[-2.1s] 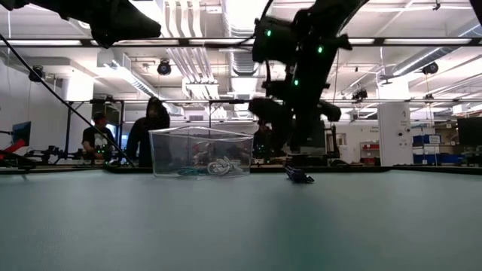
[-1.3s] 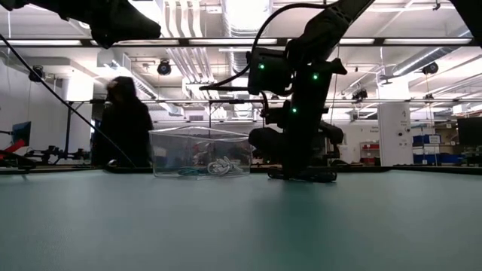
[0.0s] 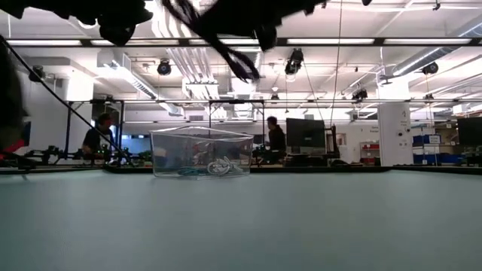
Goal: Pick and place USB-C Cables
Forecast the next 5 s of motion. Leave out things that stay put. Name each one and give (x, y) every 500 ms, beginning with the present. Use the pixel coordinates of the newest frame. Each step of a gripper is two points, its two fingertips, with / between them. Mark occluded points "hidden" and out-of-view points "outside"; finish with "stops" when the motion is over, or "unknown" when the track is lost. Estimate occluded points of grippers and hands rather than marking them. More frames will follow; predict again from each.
dark bundled USB-C cable: (209, 35) (206, 3) (206, 2) (206, 2) (207, 5) (206, 6) (205, 8) (204, 12) (201, 28) (203, 44) (205, 56)
robot's left gripper: (151, 14)/(145, 7) outside outside outside outside outside outside outside outside (216, 10)/(216, 10) (219, 37)/(220, 37)
robot's right gripper: (195, 34)/(196, 35) outside outside outside outside outside outside/(191, 0) (207, 9)/(214, 24) (259, 34)/(258, 46) (292, 24)/(287, 36) (319, 14)/(311, 26)

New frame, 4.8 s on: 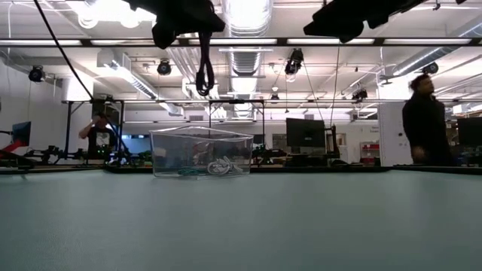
dark bundled USB-C cable: (205, 53) (204, 62) (209, 91) (203, 118) (204, 128) (203, 137) (201, 140) (200, 142) (202, 145) (204, 148) (197, 167)
robot's left gripper: (222, 27)/(222, 27) (221, 53)/(221, 53) (223, 87)/(223, 87) (216, 115)/(216, 115) (217, 128)/(217, 128) (217, 129)/(218, 129) (213, 134)/(215, 134) (213, 135)/(214, 135) (213, 135)/(214, 135) (212, 135)/(214, 135) (208, 135)/(218, 135)
robot's right gripper: (308, 20)/(301, 31) (331, 8)/(322, 21) (341, 6)/(331, 20) stops

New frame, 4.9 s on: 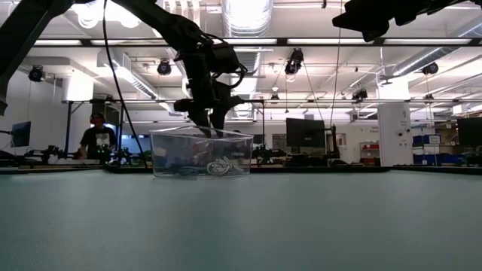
dark bundled USB-C cable: (197, 167) (197, 168) (202, 168) (211, 168) (220, 168) stops
clear plastic bin: (201, 153) (201, 153) (206, 153) (214, 152) (222, 152) stops
white bundled USB-C cable: (224, 167) (224, 167) (229, 167) (237, 168) (245, 168) stops
teal bundled USB-C cable: (194, 172) (194, 172) (197, 172) (203, 172) (210, 172) stops
robot's left gripper: (209, 135)/(218, 135) (210, 135)/(222, 135) (232, 123)/(244, 124) (266, 89)/(273, 89) (216, 48)/(213, 46) (146, 53)/(145, 51) (117, 49)/(117, 49) (107, 57)/(107, 57) (108, 65)/(108, 65) (108, 67)/(108, 67) (109, 77)/(109, 77)
robot's right gripper: (342, 8)/(332, 21) (342, 9)/(332, 22) (343, 12)/(332, 24) (345, 8)/(333, 21) (347, 1)/(334, 13) (348, 13)/(338, 22) (358, 36)/(352, 43) (378, 33)/(369, 41) (388, 38)/(379, 45) (386, 54)/(377, 59) (380, 66)/(374, 70)

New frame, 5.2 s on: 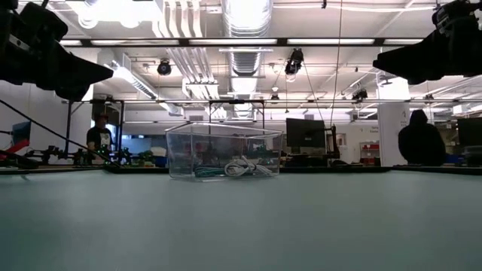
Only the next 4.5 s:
robot's left gripper: (110, 79)/(110, 79) (111, 86)/(111, 86) (111, 93)/(111, 93) (111, 100)/(111, 100) (110, 104)/(110, 104) stops

